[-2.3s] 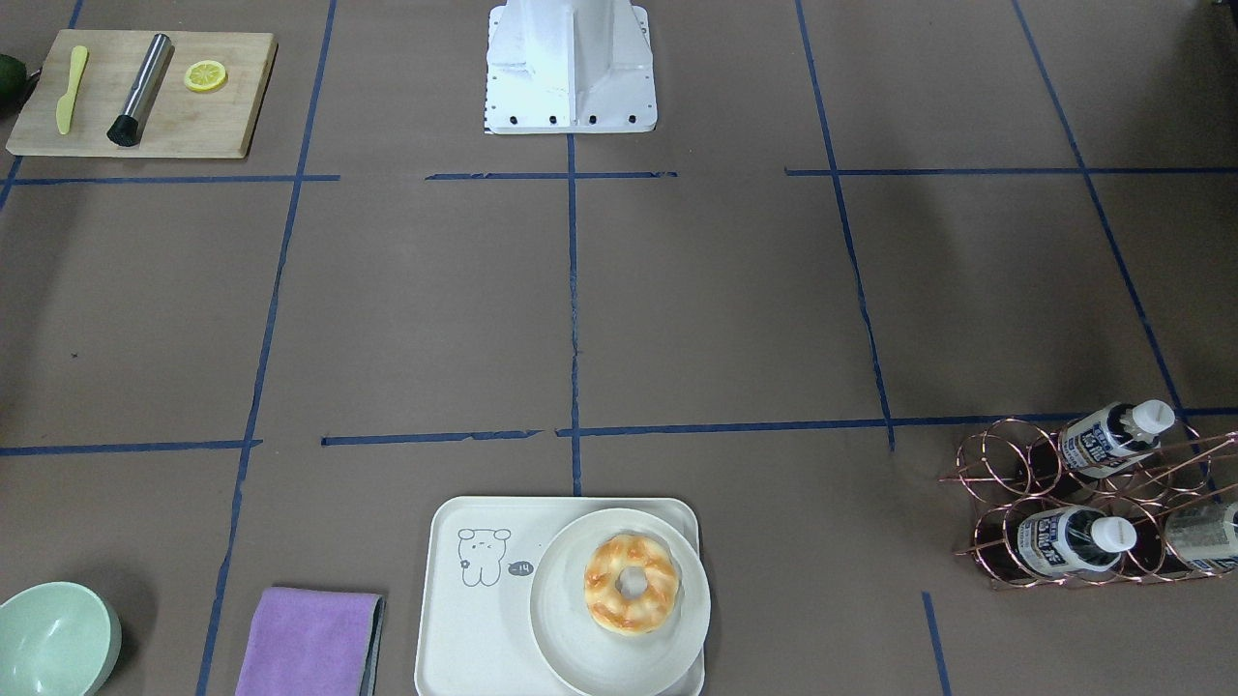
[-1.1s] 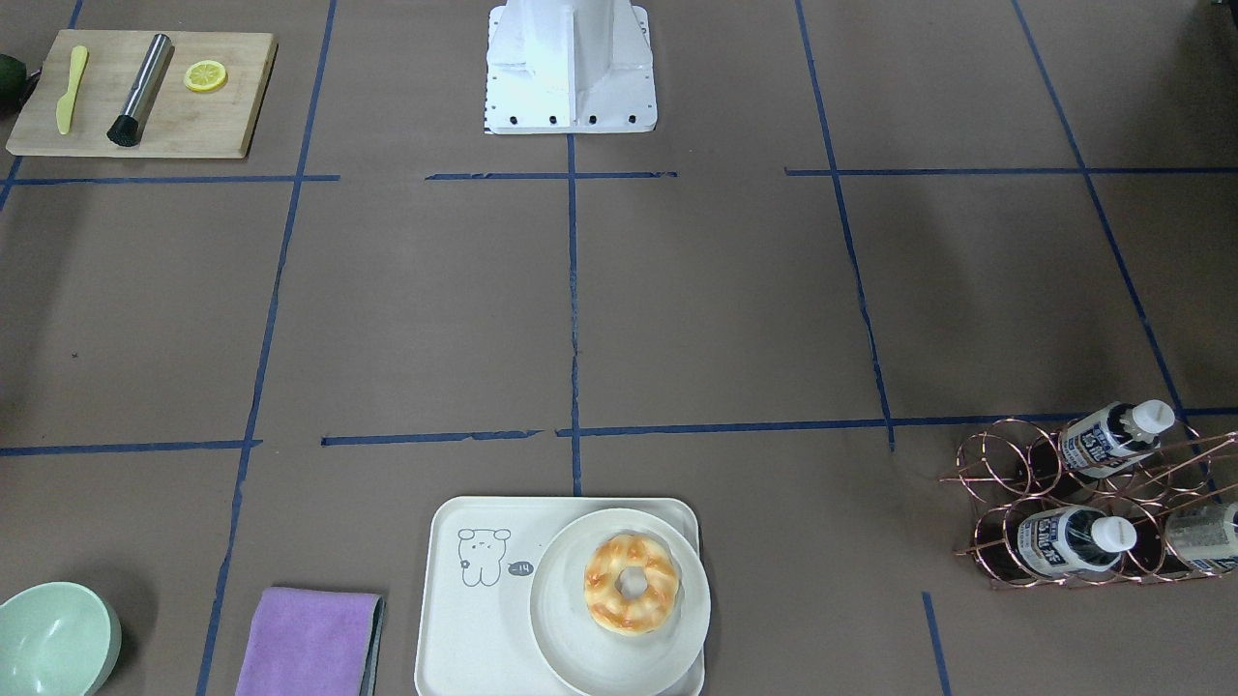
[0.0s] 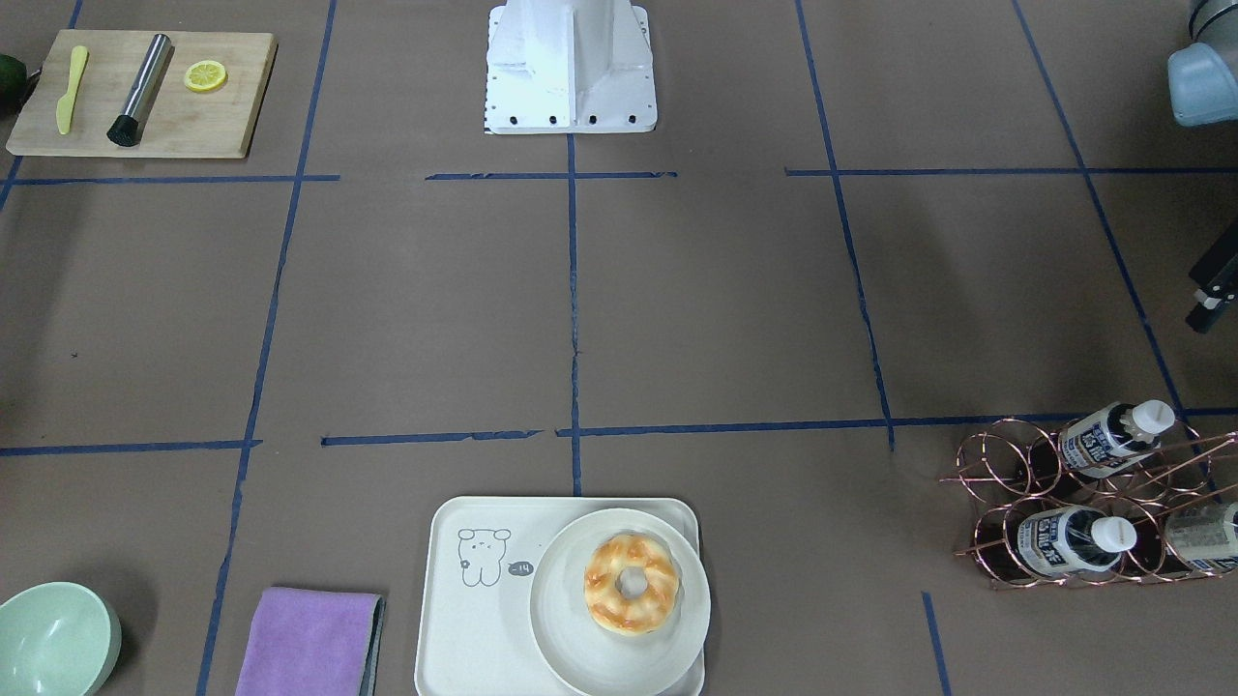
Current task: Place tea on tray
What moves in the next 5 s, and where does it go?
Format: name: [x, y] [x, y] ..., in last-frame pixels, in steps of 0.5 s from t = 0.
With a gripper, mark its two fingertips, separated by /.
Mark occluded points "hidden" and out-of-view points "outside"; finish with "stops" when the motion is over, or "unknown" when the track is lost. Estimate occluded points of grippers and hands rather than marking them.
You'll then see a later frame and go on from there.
dark tea bottle with white cap: [1097, 443] [1097, 443] [1097, 443] [1097, 443] [1097, 443] [1097, 443] [1097, 443] [1097, 443] [1097, 443] [1109, 440] [1124, 437]
robot's left gripper: outside/[1194, 328] [1218, 377]/[1130, 370] [1196, 402]/[1111, 397] [1187, 429]/[1106, 423] [1181, 431]/[1112, 426] [1178, 429]/[1118, 424] [1176, 428]/[1118, 424] [1173, 428]/[1117, 423] [1161, 429]/[1130, 426] [1165, 424]/[1133, 420] [1196, 425]/[1163, 422]

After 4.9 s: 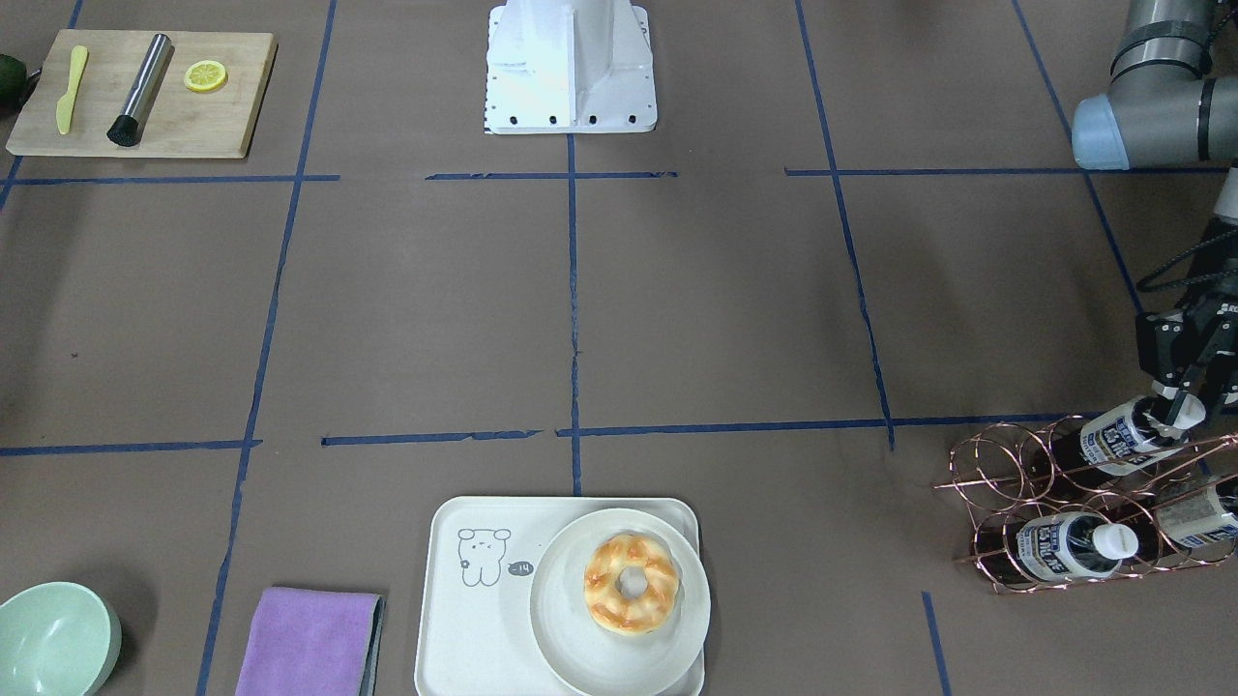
dark tea bottle with white cap: [1118, 439] [1140, 434] [1146, 413] [1149, 390] [1116, 362] [992, 321] [859, 318] [725, 321] [590, 325] stops
robot's left gripper: [1192, 424]/[1159, 421] [1223, 421]/[1190, 418] [1230, 400]/[1198, 395] outside outside/[1232, 316] [1087, 281]/[1051, 275] [851, 251]/[818, 248] [678, 256]/[648, 256] [611, 284]/[581, 286] [604, 285]/[575, 286] [615, 280]/[563, 283]

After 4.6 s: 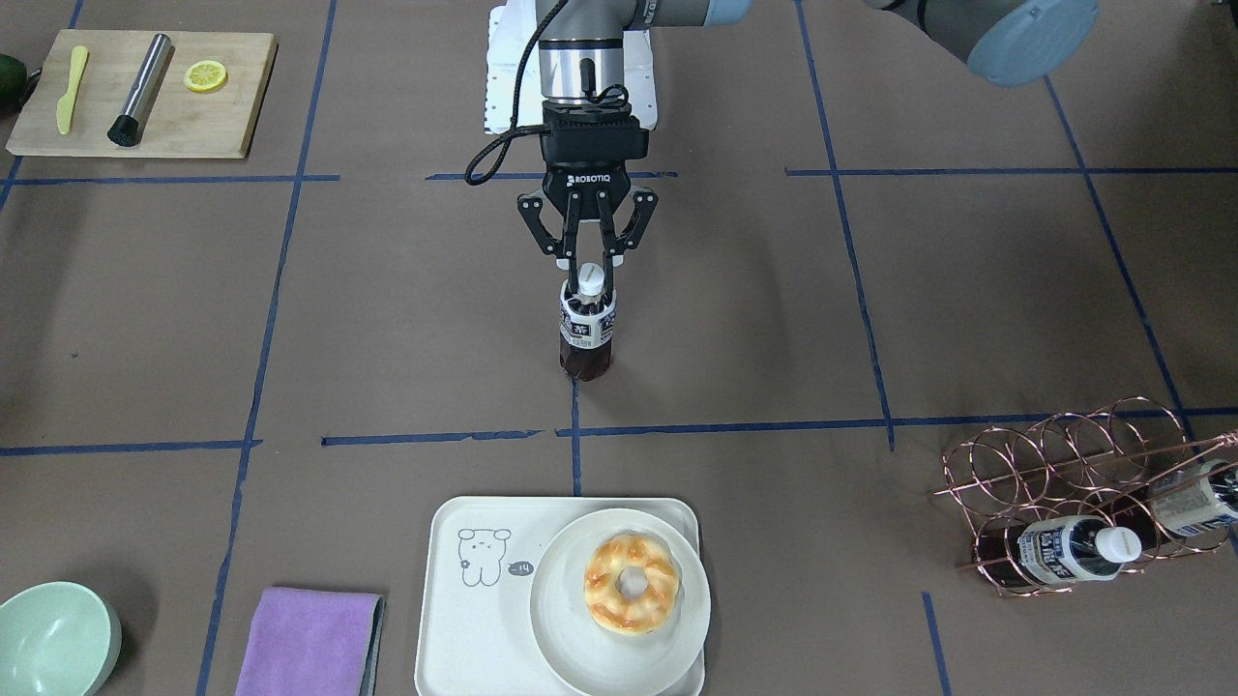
robot's left gripper: [604, 284]/[575, 286] [619, 277]/[558, 281] [640, 252]/[556, 252] [756, 241]/[672, 236] [930, 238]/[847, 238] [1100, 224]/[1015, 217] outside/[1192, 212] outside/[1231, 197] outside stops
robot's right gripper: outside outside outside outside outside outside outside [127, 239]/[42, 263] [308, 230]/[224, 246] [462, 232]/[379, 238] [558, 237]/[472, 238]

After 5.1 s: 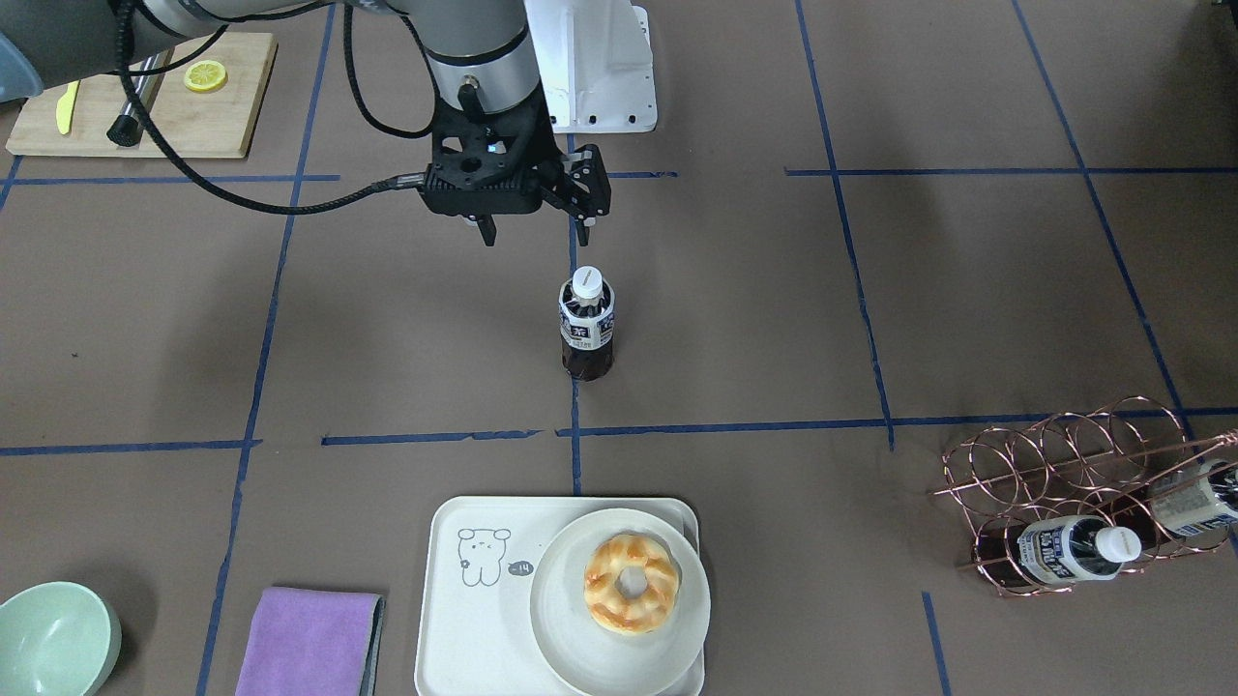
dark tea bottle with white cap: [586, 325] [586, 325] [586, 325] [586, 325] [587, 325] [588, 325] [562, 361] [516, 453] [477, 537] [467, 548] [463, 552]
robot's right gripper: [580, 242]/[494, 242] [624, 275]/[538, 275] [626, 287]/[543, 293] [625, 289]/[552, 294] [617, 289]/[561, 293] [608, 288]/[571, 290] [588, 309]/[557, 310] [516, 404]/[480, 406] [472, 520]/[434, 522] [455, 536]/[418, 538] [462, 533]/[426, 535]

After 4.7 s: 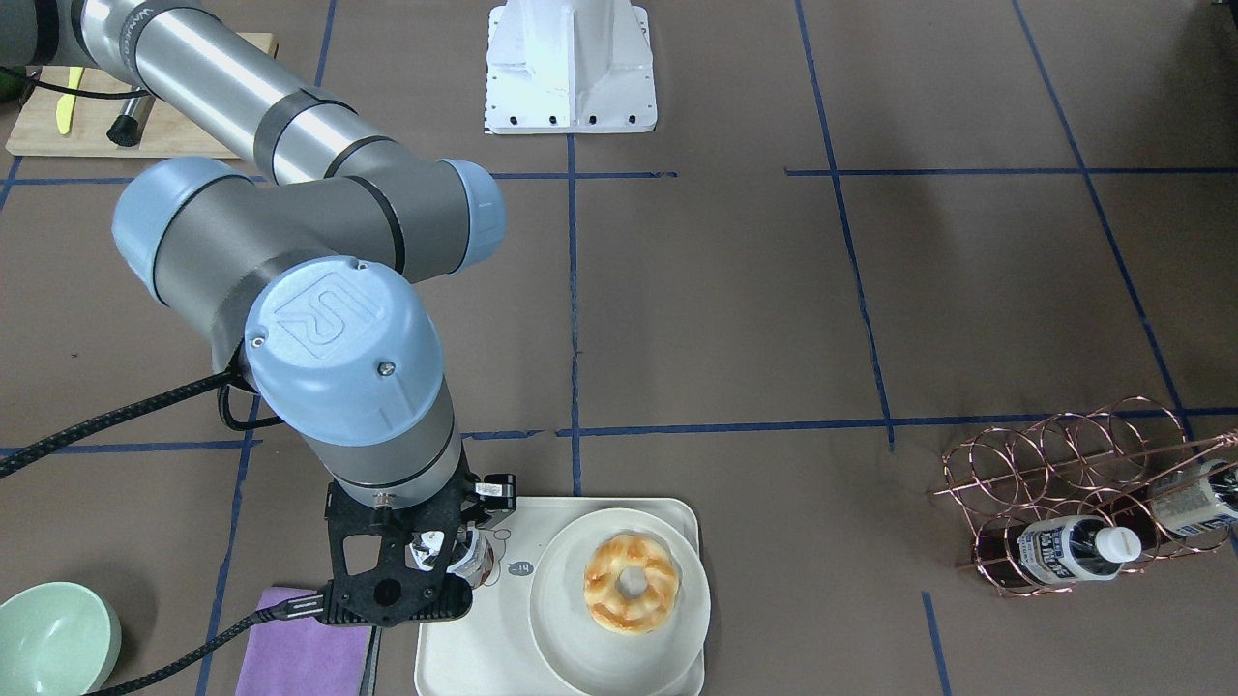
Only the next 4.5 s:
robot's right gripper: [454, 535]/[418, 537] [468, 533]/[433, 535] [488, 530]/[420, 533] [472, 508]/[362, 513] [262, 452]/[148, 469] [33, 374]/outside outside outside outside outside

